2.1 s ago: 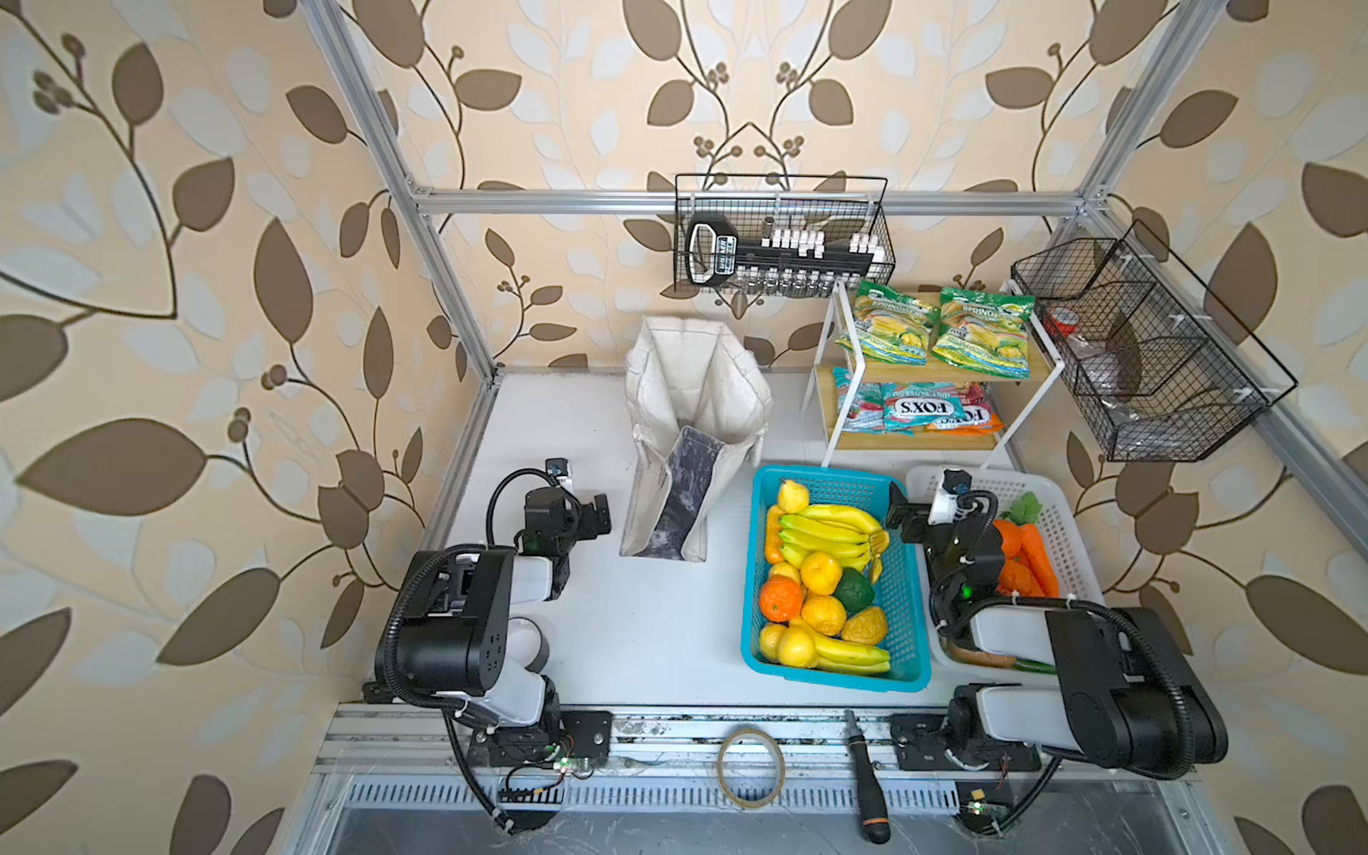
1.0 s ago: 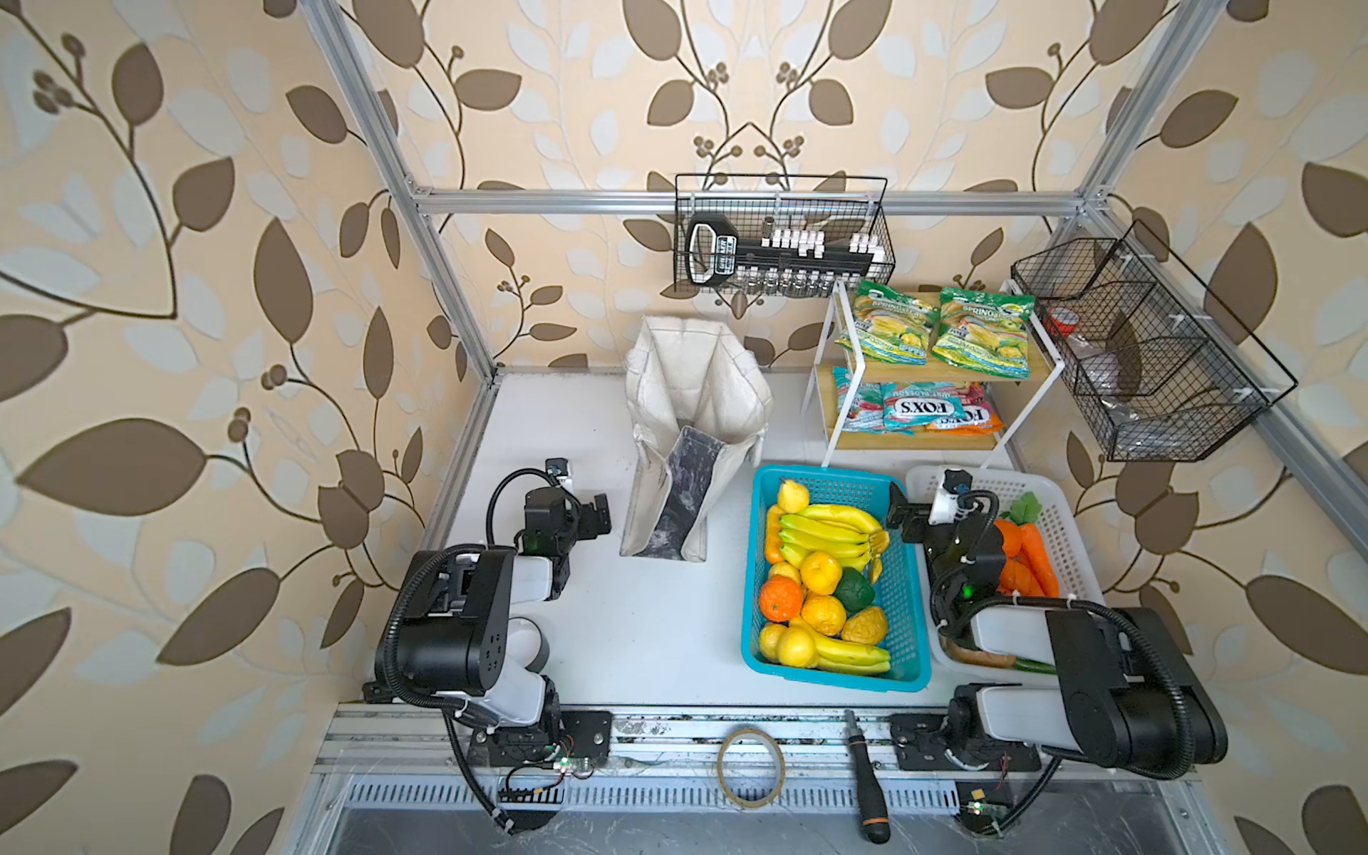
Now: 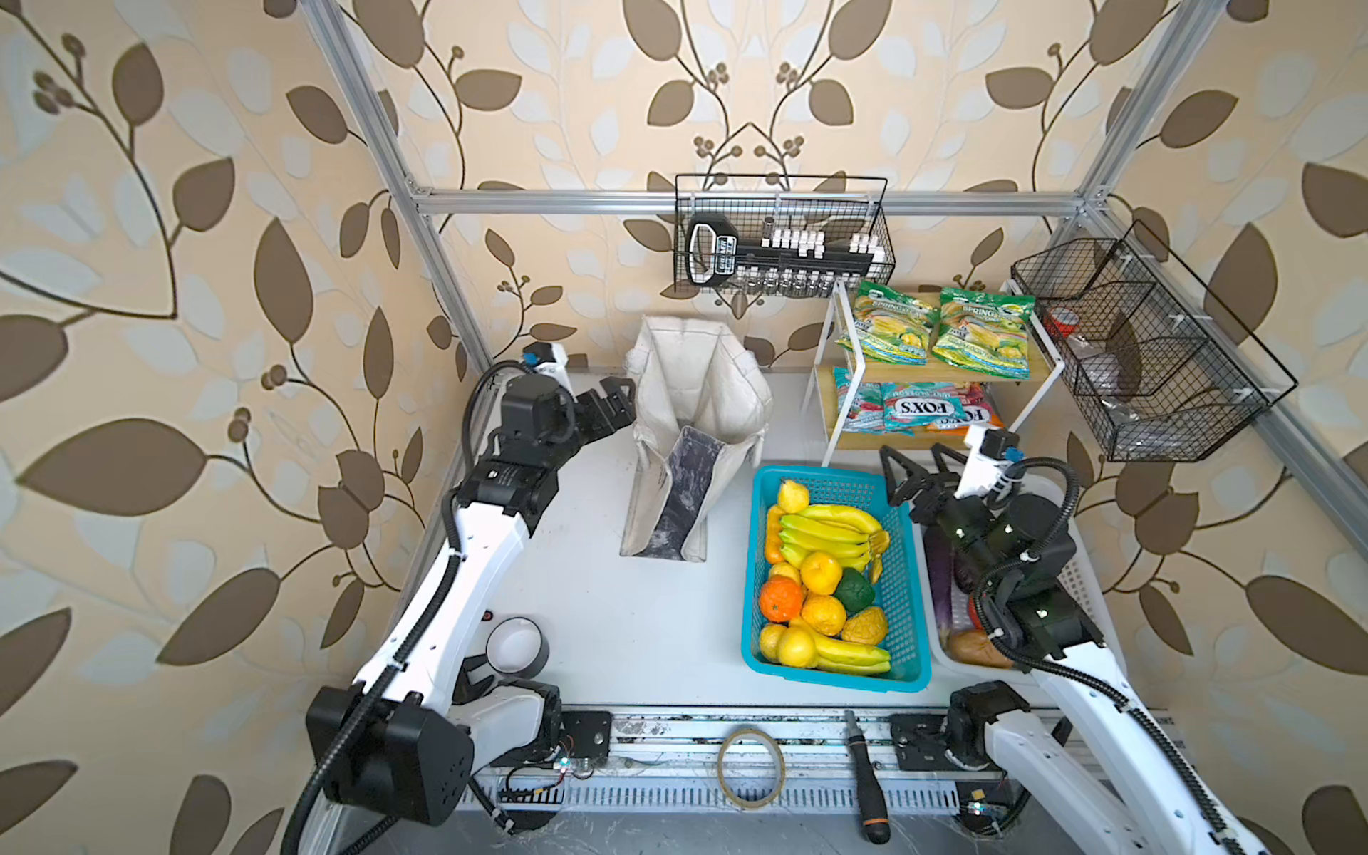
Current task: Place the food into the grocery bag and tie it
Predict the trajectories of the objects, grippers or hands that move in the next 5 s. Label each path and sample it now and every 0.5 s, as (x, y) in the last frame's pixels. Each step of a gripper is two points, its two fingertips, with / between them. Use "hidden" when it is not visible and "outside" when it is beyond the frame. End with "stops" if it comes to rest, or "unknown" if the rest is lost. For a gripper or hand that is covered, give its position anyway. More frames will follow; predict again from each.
cream canvas tote bag: (692, 434) (695, 436) (640, 471) (620, 485) (641, 474) (647, 475) (660, 490) (657, 499) stops
left gripper: (635, 383)/(609, 380) (648, 421)/(635, 406) (614, 429)/(605, 417) (604, 432)/(599, 424) (600, 429)/(596, 424) (569, 433)/(564, 427) (602, 456)/(598, 450) (596, 460)/(592, 453) stops
right gripper: (883, 447)/(936, 445) (763, 462)/(821, 432) (736, 447)/(769, 428) (711, 458)/(723, 448) (711, 484)/(715, 477) (738, 479)/(743, 472) (731, 485)/(736, 477) (740, 470)/(753, 457) (804, 500)/(830, 488) (809, 568)/(833, 549) (806, 580)/(829, 559)

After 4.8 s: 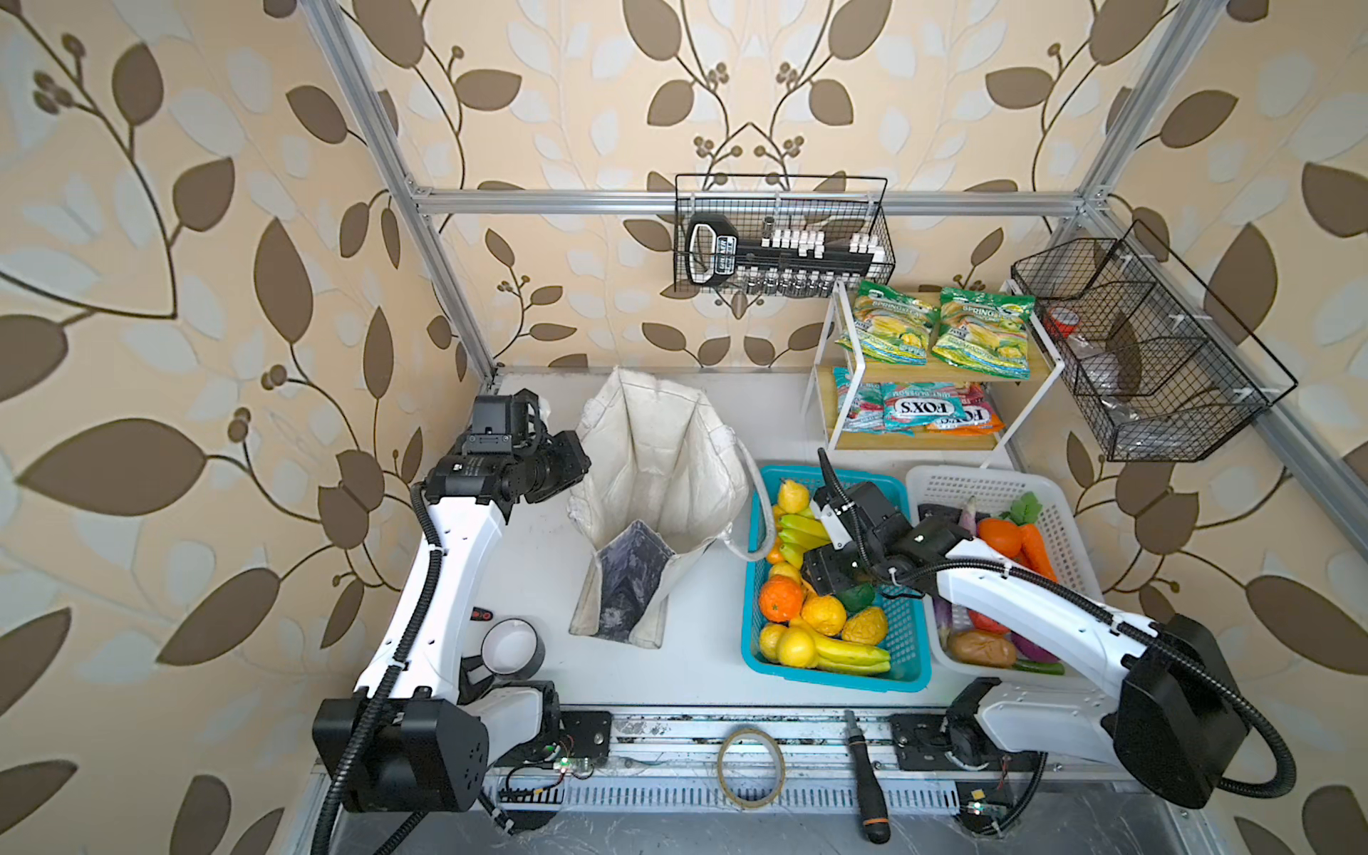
round yellow-orange fruit: (821, 573) (821, 574) (821, 575) (825, 557) (817, 503) (711, 459) (667, 475) hidden hidden hidden (648, 524)
right gripper: (806, 579)/(829, 558) (806, 581)/(828, 560) (806, 583)/(828, 561) (807, 565)/(832, 545) (794, 510)/(824, 495) (690, 469)/(717, 450) (649, 488)/(674, 466) (636, 513)/(659, 492) (639, 535)/(663, 516) (637, 538)/(664, 516) (634, 499)/(655, 474)

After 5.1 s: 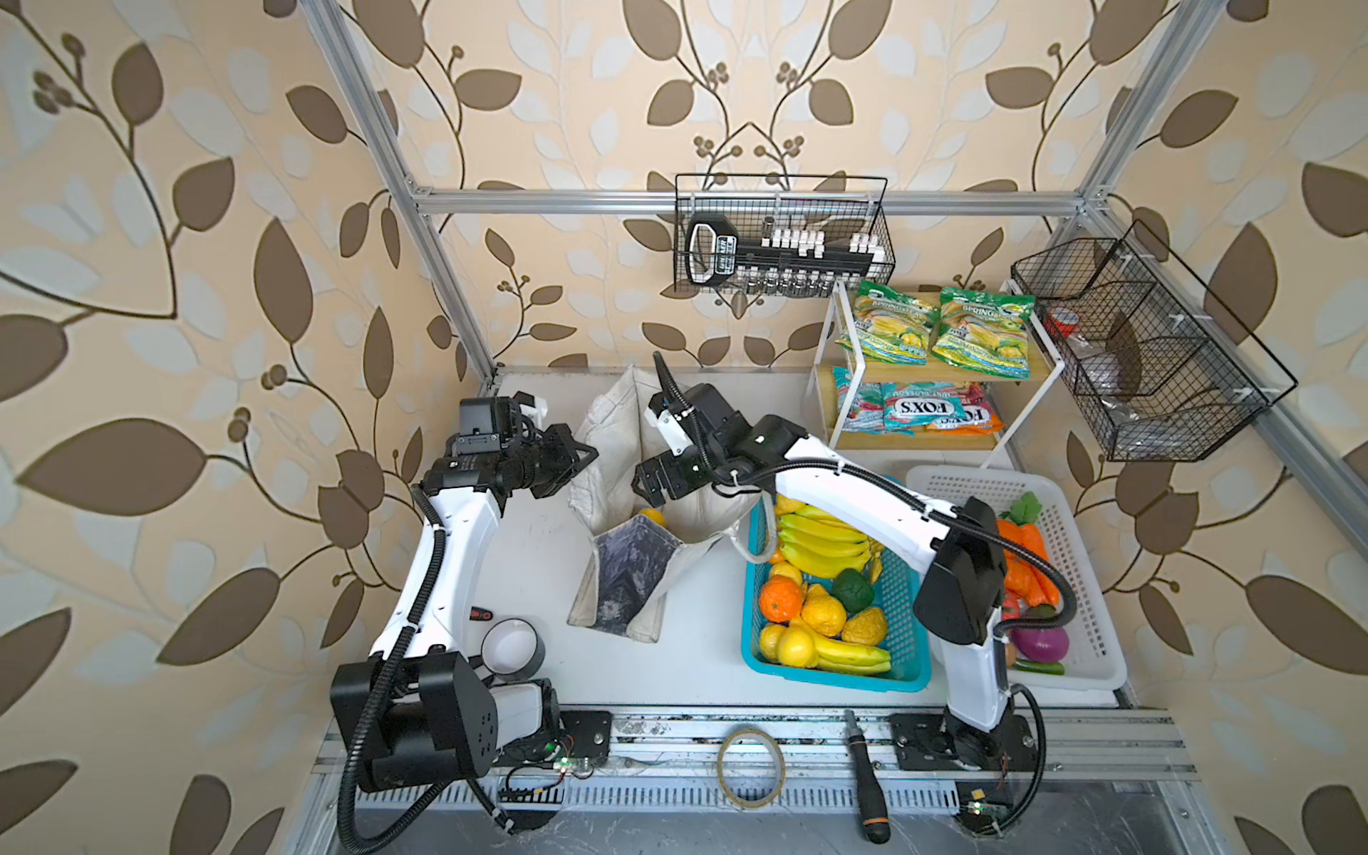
cream canvas tote bag: (654, 498) (649, 496) (639, 491) (614, 489) (605, 489) (629, 486) (659, 488) stops
round yellow-orange fruit: (648, 524) (644, 523) (638, 522) (610, 522) hidden hidden (643, 519) stops
left gripper: (598, 453)/(596, 449) (592, 454)/(589, 449) (580, 455)/(576, 451) (550, 461)/(546, 455) (573, 454)/(570, 449) (606, 446)/(604, 442) (619, 454)/(617, 450) (602, 467)/(600, 462) stops
right gripper: (633, 489)/(652, 464) (691, 494)/(713, 475) (761, 550)/(782, 531) (775, 567)/(797, 548) (774, 553)/(795, 537) (762, 532)/(786, 515) (753, 509)/(778, 488) (769, 542)/(787, 522) (777, 582)/(799, 561) (768, 598)/(792, 576) (763, 607)/(789, 587)

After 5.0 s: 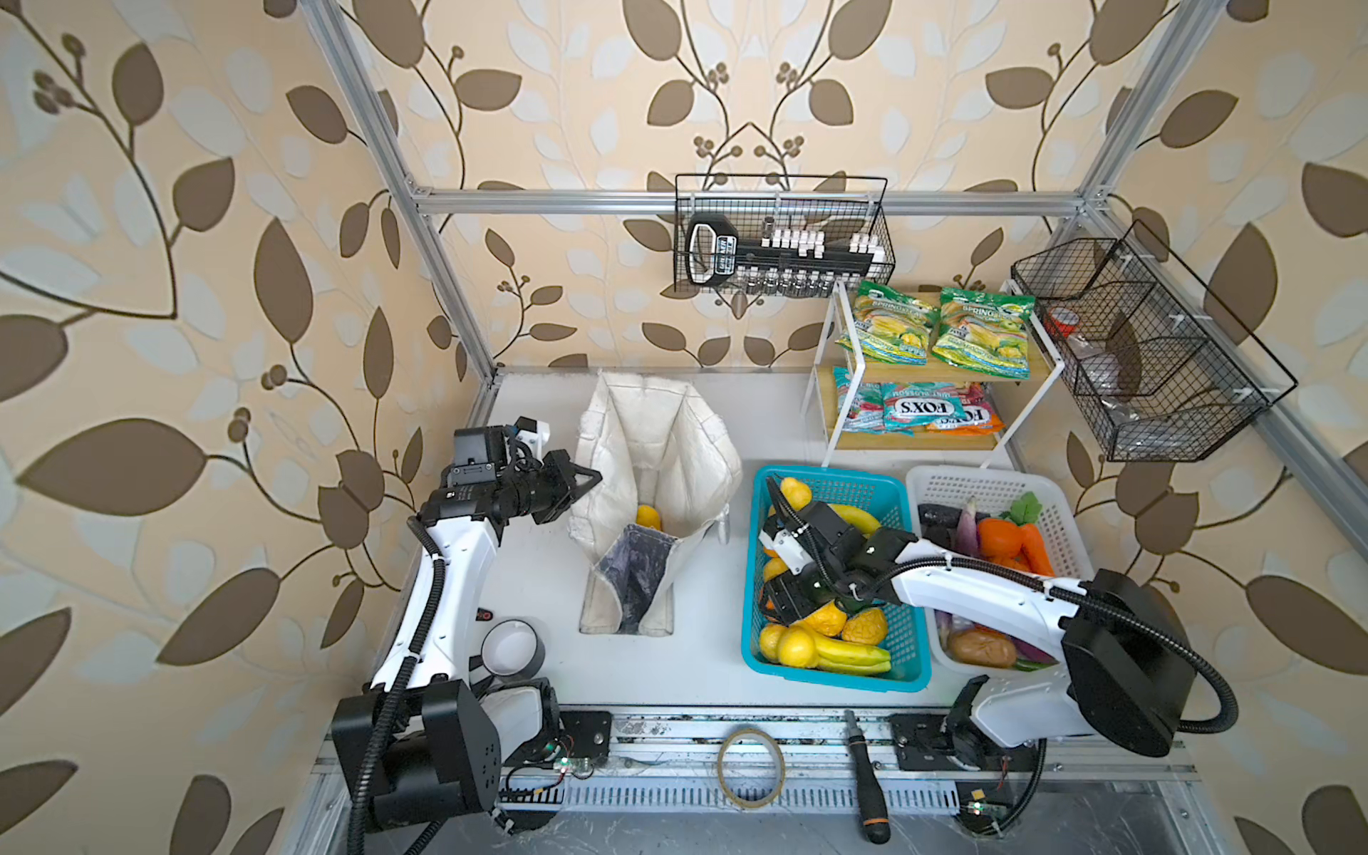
deep orange tangerine: (780, 601) (782, 587) (776, 525) (703, 461) (652, 494) hidden hidden hidden hidden hidden hidden
right gripper: (763, 607)/(789, 588) (765, 595)/(791, 575) (756, 536)/(784, 515) (681, 473)/(709, 452) (637, 515)/(658, 490) (642, 539)/(664, 518) (637, 541)/(658, 519) (637, 509)/(656, 483) (671, 460)/(699, 440) (811, 363)/(845, 354) (867, 331)/(893, 315)

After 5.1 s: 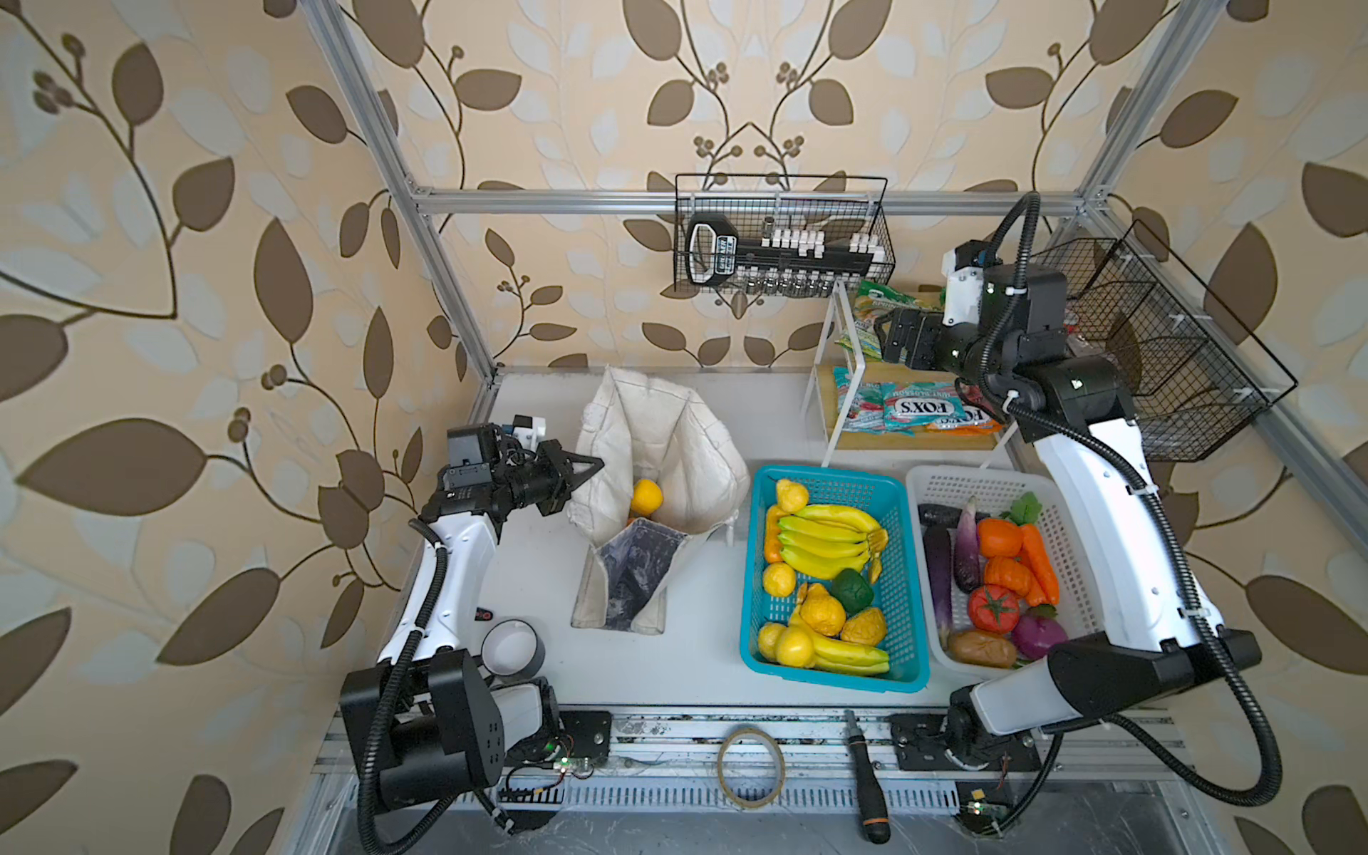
green and yellow candy packet: (891, 325) (891, 325) (891, 325) (891, 324) (887, 321) (889, 321) (889, 321) (889, 321) (899, 321) (915, 315) (909, 301)
right gripper: (874, 327)/(900, 310) (882, 328)/(900, 306) (887, 336)/(904, 310) (889, 338)/(906, 312) (892, 337)/(907, 314) (900, 340)/(918, 315) (902, 351)/(927, 323) (904, 351)/(923, 332) (916, 336)/(926, 324) (931, 307)/(937, 300) (928, 280)/(936, 273)

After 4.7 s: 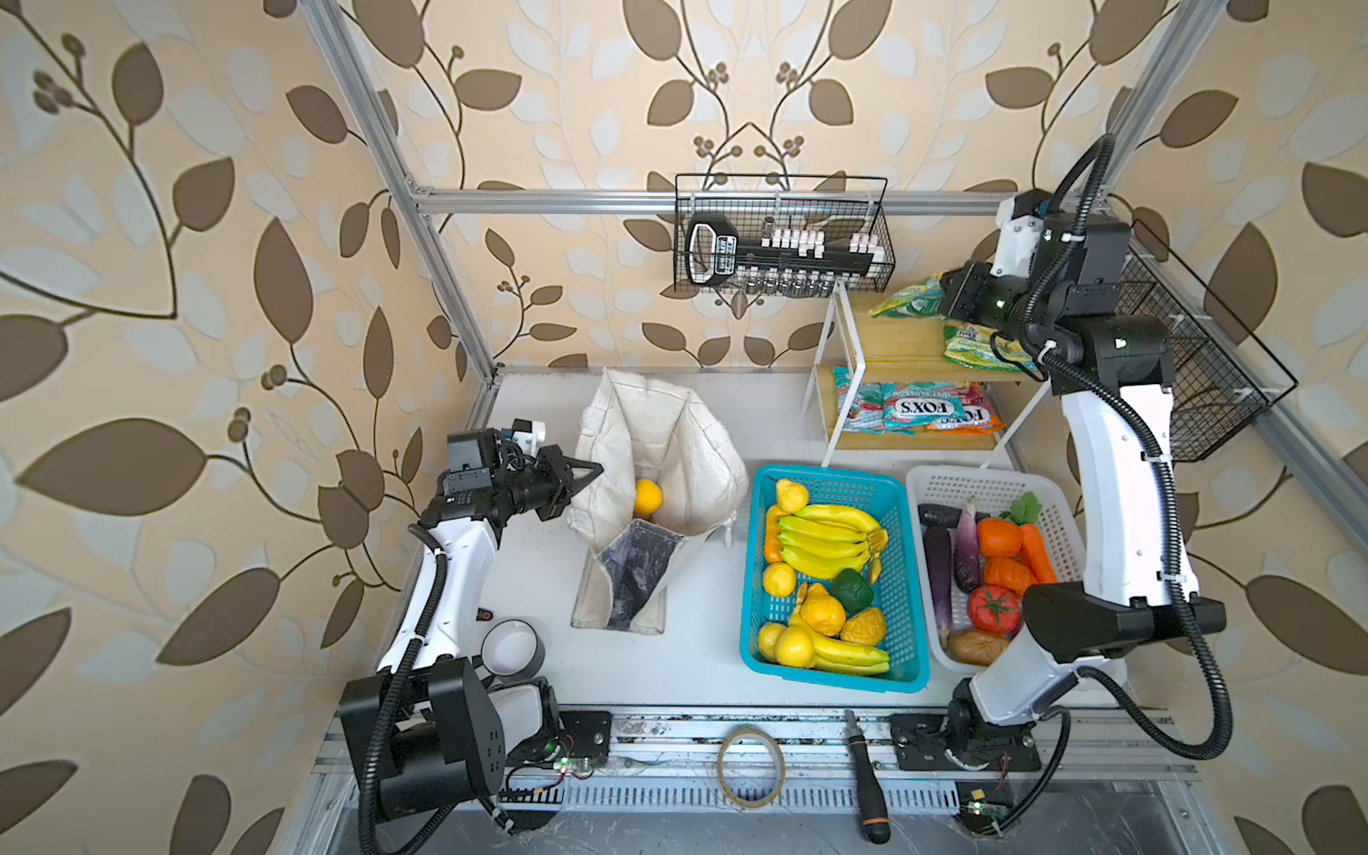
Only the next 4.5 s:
green and yellow candy packet: (915, 301) (904, 301) (765, 375) (692, 449) (669, 512) (681, 500) (683, 496) (676, 500) stops
left gripper: (603, 466)/(601, 462) (603, 466)/(601, 462) (606, 461)/(604, 457) (605, 454)/(603, 450) (606, 445)/(604, 441) (631, 436)/(629, 431) (639, 438)/(637, 434) (620, 454)/(618, 450) (611, 465)/(609, 461) (611, 470)/(609, 466)
right gripper: (938, 284)/(945, 278) (919, 276)/(928, 269) (773, 355)/(780, 349) (690, 434)/(697, 428) (659, 501)/(665, 495) (679, 493)/(685, 486) (691, 496)/(698, 486) (686, 508)/(695, 486) (684, 467)/(703, 445) (804, 365)/(836, 360)

